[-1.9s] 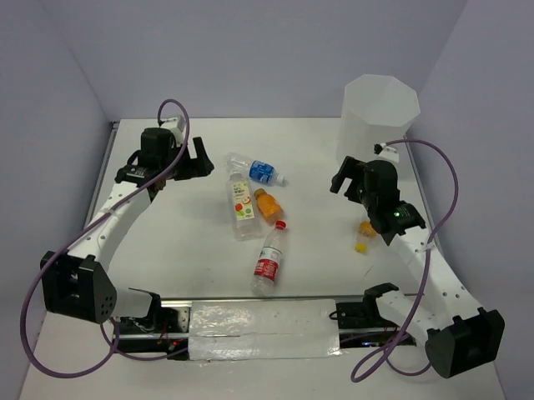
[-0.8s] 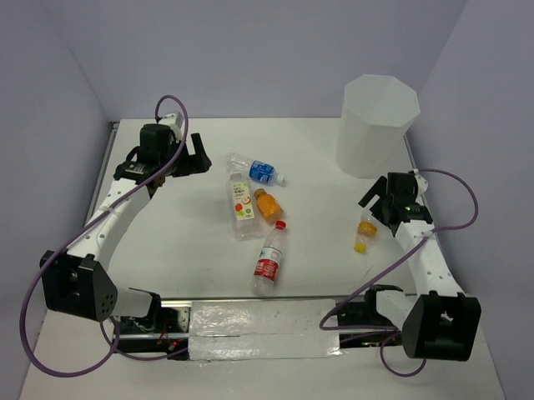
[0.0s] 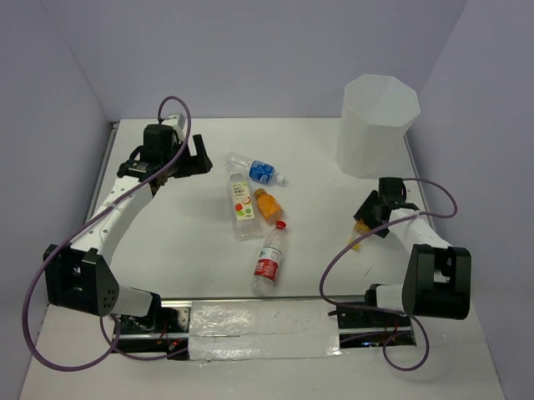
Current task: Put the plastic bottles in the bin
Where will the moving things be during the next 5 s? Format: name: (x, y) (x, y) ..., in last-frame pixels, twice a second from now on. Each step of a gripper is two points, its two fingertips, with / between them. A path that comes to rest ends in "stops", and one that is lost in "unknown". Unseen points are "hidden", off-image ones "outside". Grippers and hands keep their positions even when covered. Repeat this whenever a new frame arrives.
small clear bottle with yellow cap: (361, 230) (374, 190) (393, 97) (388, 88) hidden hidden hidden hidden hidden hidden hidden
clear bottle with red label and cap: (270, 259) (270, 259) (270, 259) (270, 259) (270, 259) (270, 259) (269, 260) (272, 256) (319, 177) (378, 94) (393, 81)
robot's left gripper: (185, 168)/(211, 164) (185, 168)/(211, 164) (183, 165)/(209, 160) (181, 166)/(207, 161) (179, 165)/(205, 160) (173, 168)/(199, 159) stops
robot's right gripper: (358, 220)/(372, 230) (372, 174)/(387, 186) (401, 76)/(415, 91) (389, 71)/(403, 87) (362, 79)/(387, 97) (282, 201)/(309, 207) (259, 233)/(284, 239) (268, 239)/(282, 243) (318, 161)/(333, 167) (399, 64)/(414, 77) (410, 62)/(422, 75)

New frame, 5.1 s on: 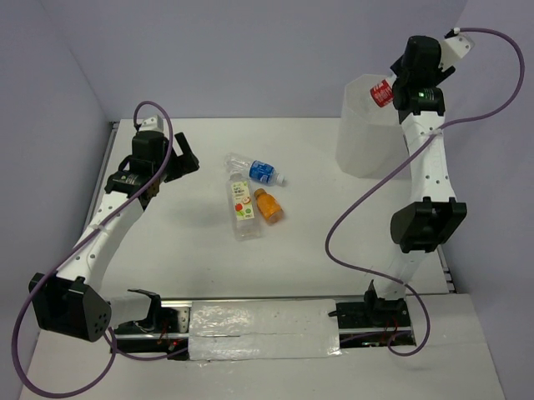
clear bottle with red label and cap: (394, 81) (363, 132) stops
small orange bottle: (269, 206) (269, 206) (269, 206) (269, 206) (269, 200) (273, 193) (316, 133) (367, 78) hidden hidden hidden
robot's left gripper: (170, 169)/(196, 160) (170, 169)/(196, 160) (170, 170)/(197, 160) (170, 171)/(197, 161) (170, 171)/(197, 161) (170, 171)/(197, 161) (173, 172)/(199, 162) (170, 171)/(196, 160) (170, 171)/(196, 161) (163, 172)/(189, 160) (142, 170)/(168, 154)
robot's right gripper: (407, 62)/(423, 79) (369, 66)/(397, 84) (280, 177)/(306, 175) (267, 207)/(291, 200) (263, 210)/(286, 203) (269, 208)/(289, 202) (301, 153)/(326, 150) (360, 82)/(385, 91) (363, 87)/(392, 98) (272, 144)/(302, 143) (230, 200)/(257, 193)

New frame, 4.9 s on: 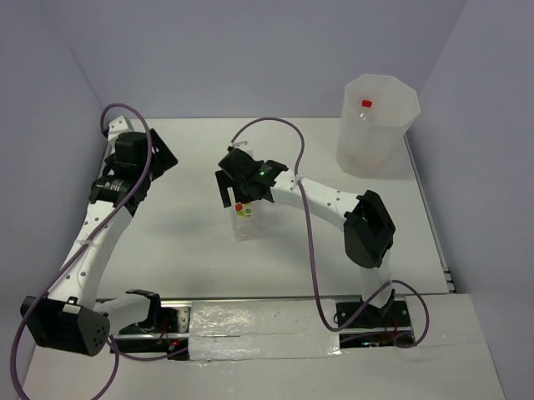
large clear bottle with fruit label: (243, 205) (243, 205) (243, 205) (243, 205) (243, 205) (244, 205) (239, 207) (258, 156) (350, 79) hidden hidden
robot's right gripper: (230, 199)/(257, 192) (234, 204)/(261, 200) (220, 165)/(247, 163) (223, 161)/(246, 161) (222, 174)/(244, 174) (223, 180)/(242, 179) (227, 178)/(239, 177) (243, 123)/(257, 124) (372, 22)/(389, 32) (420, 9)/(434, 20) (416, 24)/(438, 40)

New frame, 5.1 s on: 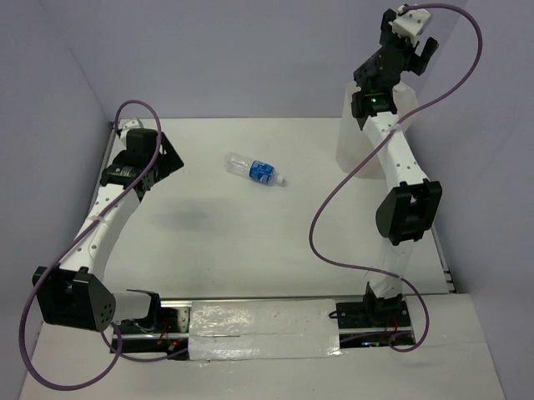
clear bottle with blue label: (255, 170) (255, 170) (255, 170) (255, 170) (255, 170) (251, 172) (250, 172) (252, 151) (332, 90) (386, 62) (381, 72)
robot's right gripper: (411, 24)/(438, 42) (333, 18)/(372, 16) (267, 157)/(288, 144) (271, 182)/(288, 168) (265, 188)/(281, 175) (263, 189)/(272, 181) (263, 194)/(276, 183) (266, 187)/(273, 182) (311, 112)/(323, 109) (369, 101)/(381, 103) (365, 101)/(376, 103)

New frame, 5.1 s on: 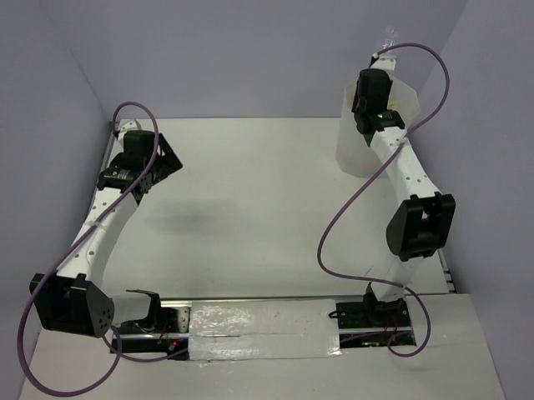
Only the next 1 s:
clear bottle with blue label: (380, 73) (362, 124) (356, 124)
robot's right gripper: (364, 101)/(377, 103) (362, 86)/(391, 94) (361, 109)/(393, 120)

